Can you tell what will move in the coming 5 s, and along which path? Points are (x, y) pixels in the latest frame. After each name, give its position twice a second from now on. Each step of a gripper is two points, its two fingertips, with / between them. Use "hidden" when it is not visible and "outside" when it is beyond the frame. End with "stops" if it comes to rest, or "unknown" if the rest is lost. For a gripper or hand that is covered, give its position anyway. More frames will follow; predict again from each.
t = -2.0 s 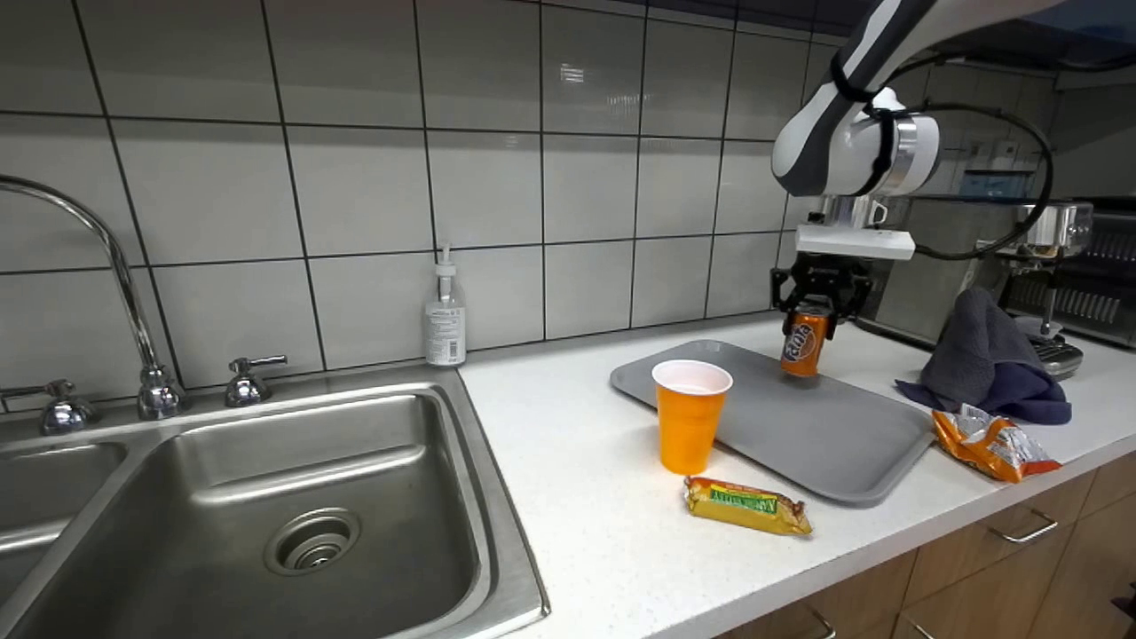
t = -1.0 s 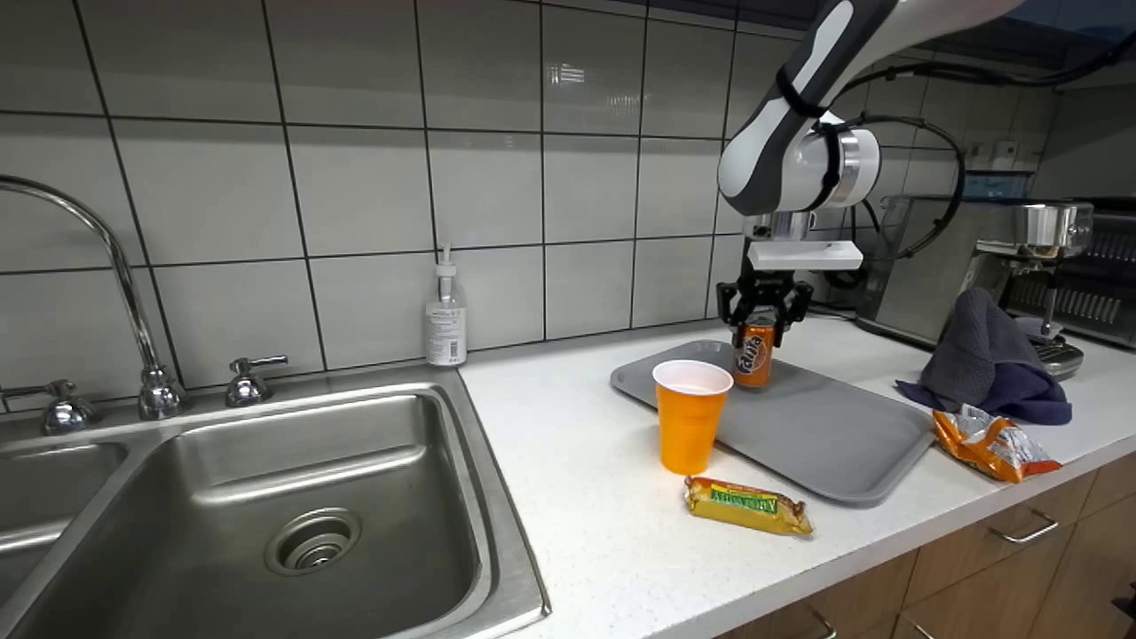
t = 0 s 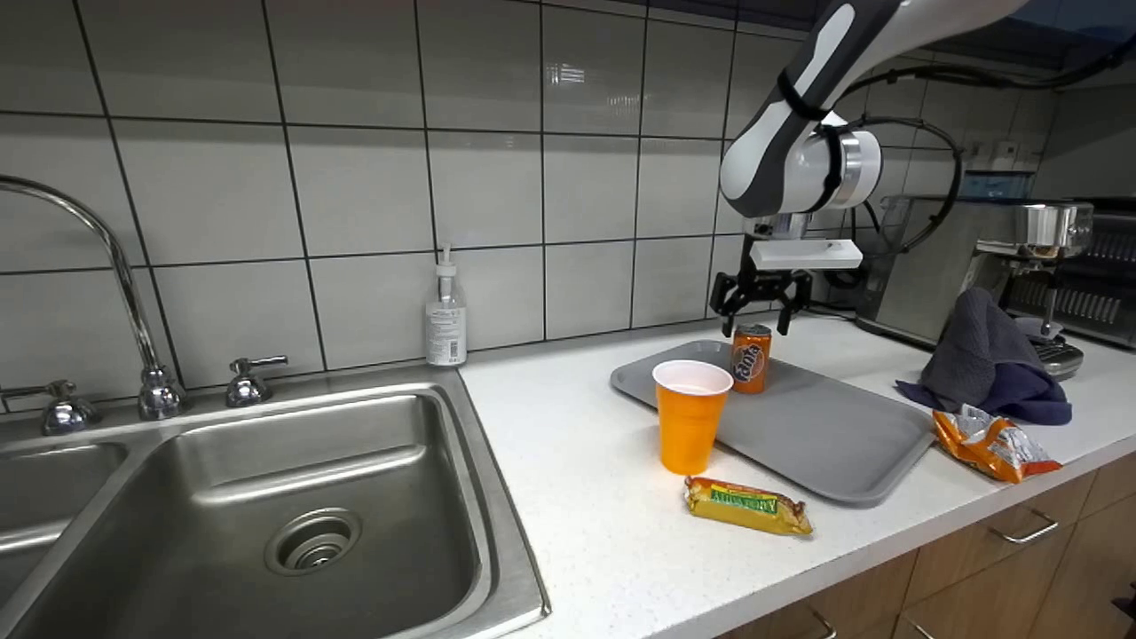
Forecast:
gripper: (780, 333)/(730, 337) (788, 319)/(737, 322) (794, 316)/(740, 321) (803, 319)/(748, 326) (806, 328)/(749, 338) (800, 340)/(744, 353) (791, 349)/(737, 367) (783, 364)/(730, 383) (759, 362)/(706, 379) (747, 372)/(695, 389) (728, 381)/(704, 389)

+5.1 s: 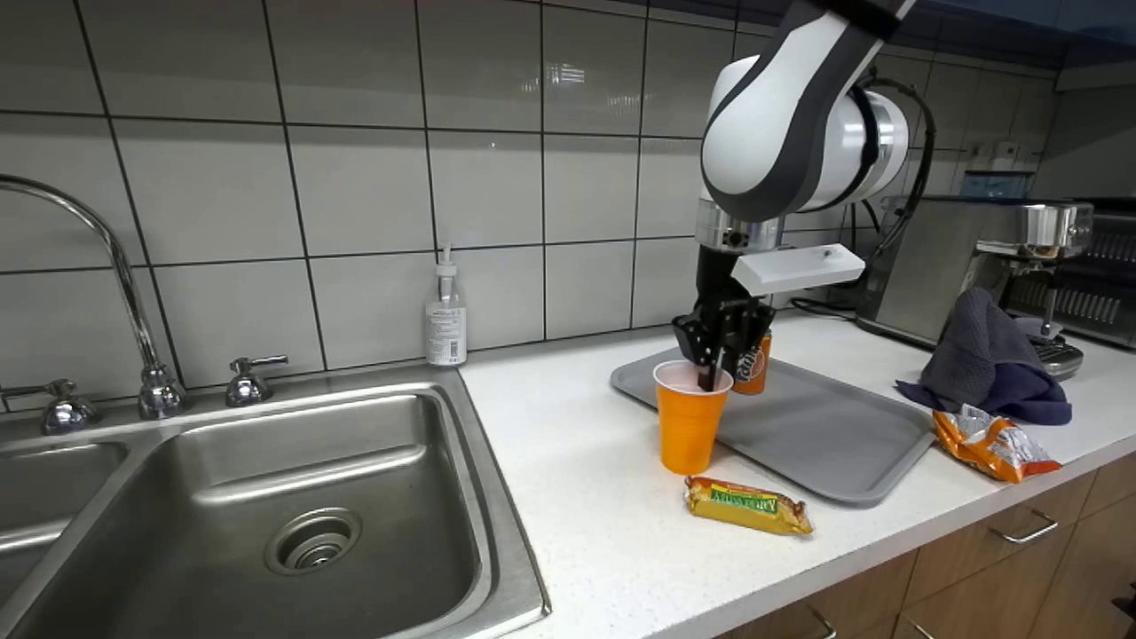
orange plastic cup: (690, 415) (689, 407) (688, 387) (694, 361) (722, 351) (738, 354) (735, 367) (738, 375) stops
gripper: (726, 382)/(705, 389) (715, 378)/(712, 379) (713, 357)/(710, 357) (724, 335)/(721, 335) (754, 327)/(750, 327) (768, 332)/(764, 332) (762, 345)/(759, 345) (768, 343)/(742, 343) (781, 328)/(729, 328) (781, 318)/(727, 318) (779, 318)/(724, 321)

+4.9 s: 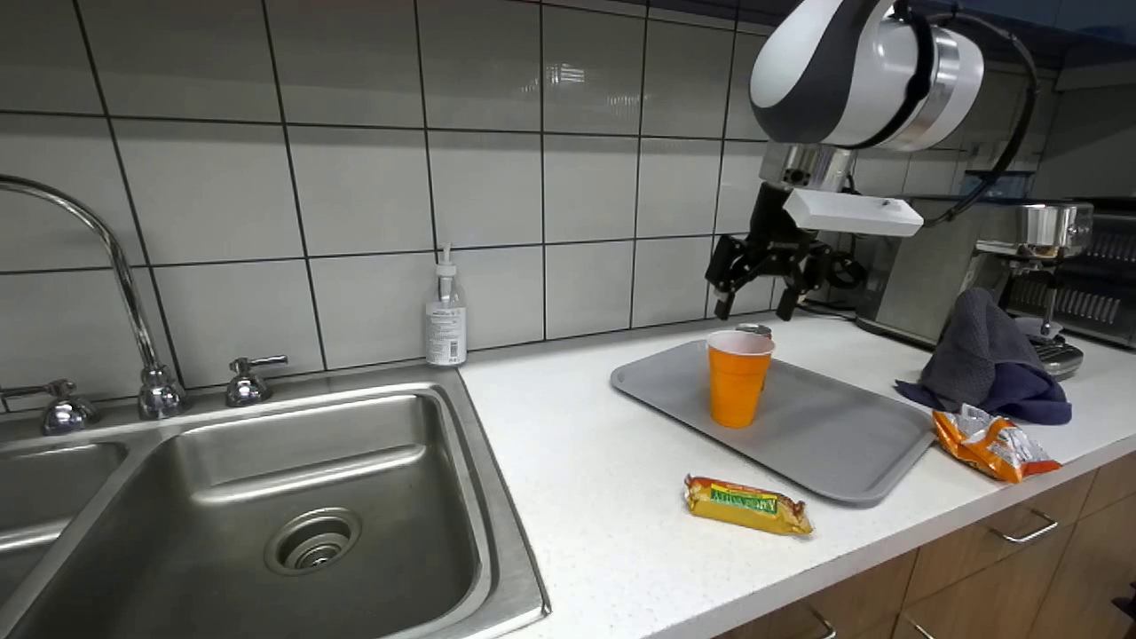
gripper: (779, 317)/(725, 319) (781, 323)/(726, 333) (777, 337)/(723, 353) (774, 356)/(719, 378) (776, 378)/(719, 408) (778, 411)/(721, 446) (769, 426)/(721, 468) (767, 425)/(720, 467) (767, 426)/(720, 468) (761, 424)/(722, 469) (756, 428)/(732, 476)

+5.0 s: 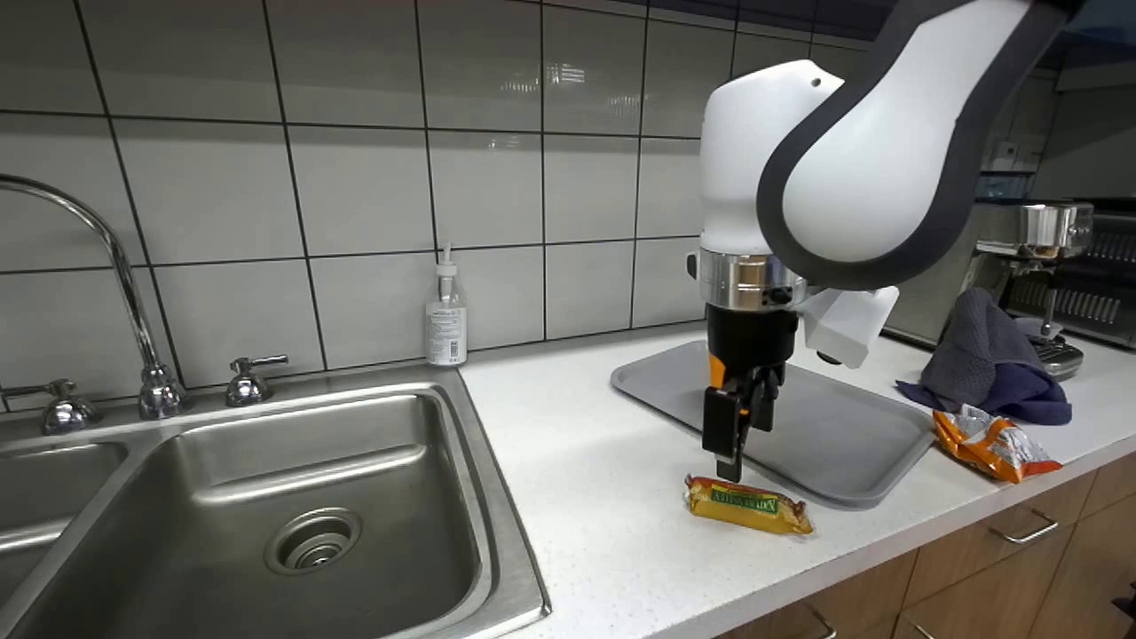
yellow wrapped granola bar: (747, 506) (747, 506) (747, 506) (747, 506) (747, 506) (743, 506) (732, 498) (735, 482) (768, 467) (819, 453) (861, 440)
gripper: (756, 428)/(732, 476) (742, 448)/(726, 498) (738, 465)/(726, 516) (738, 473)/(728, 525) (738, 478)/(728, 529) (733, 500)/(727, 523) (721, 494)/(715, 516) (718, 472)/(712, 494) (752, 458)/(749, 479) (804, 445)/(804, 465) (847, 433)/(848, 451)

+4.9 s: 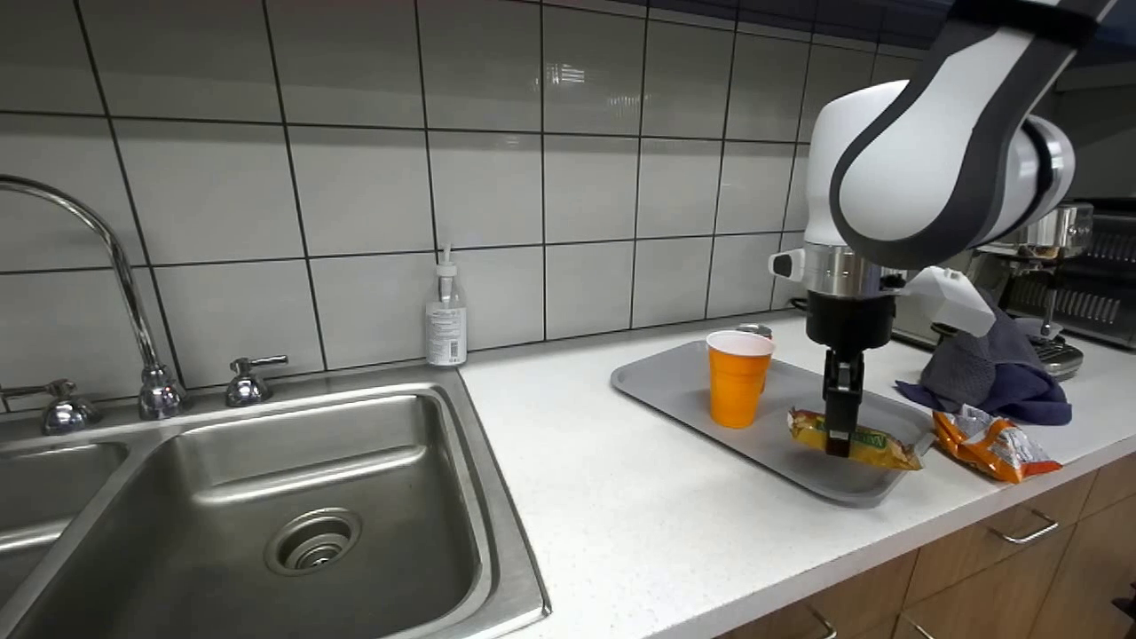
yellow wrapped granola bar: (854, 440) (882, 438) (898, 439) (885, 446) (864, 456) (849, 456) (840, 455) stops
gripper: (837, 434)/(838, 453) (870, 432)/(871, 449) (885, 431)/(882, 448) (875, 439)/(867, 455) (855, 447)/(845, 463) (842, 446)/(831, 461) (835, 447)/(823, 461) (833, 431)/(812, 458) (833, 405)/(807, 436) (875, 389)/(846, 420) (935, 381)/(900, 412)

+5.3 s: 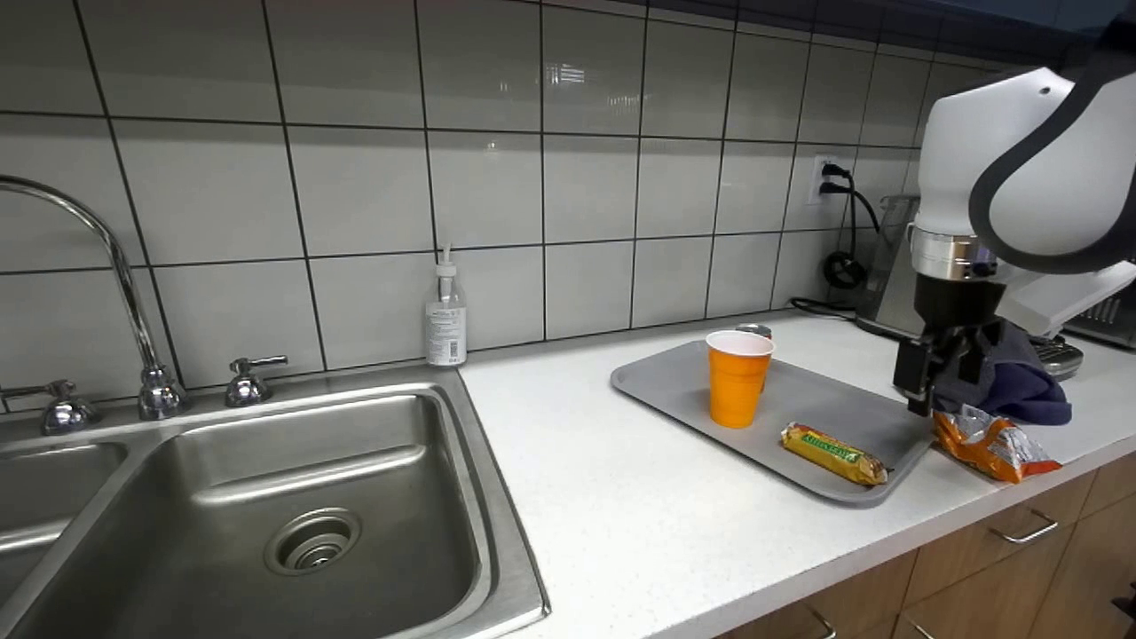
orange snack bag: (992, 444) (992, 444) (992, 444) (992, 444) (992, 444) (992, 444) (994, 444) (1001, 443) (1001, 442) (978, 427) (955, 412)
gripper: (964, 381)/(923, 413) (1005, 391)/(950, 419) (1046, 402)/(979, 425) (1065, 418)/(991, 436) (1056, 425)/(978, 435) (1051, 422)/(973, 430) (1044, 422)/(973, 429) (1017, 430)/(989, 432) (994, 430)/(993, 430) (982, 421)/(981, 421) (965, 398)/(964, 398)

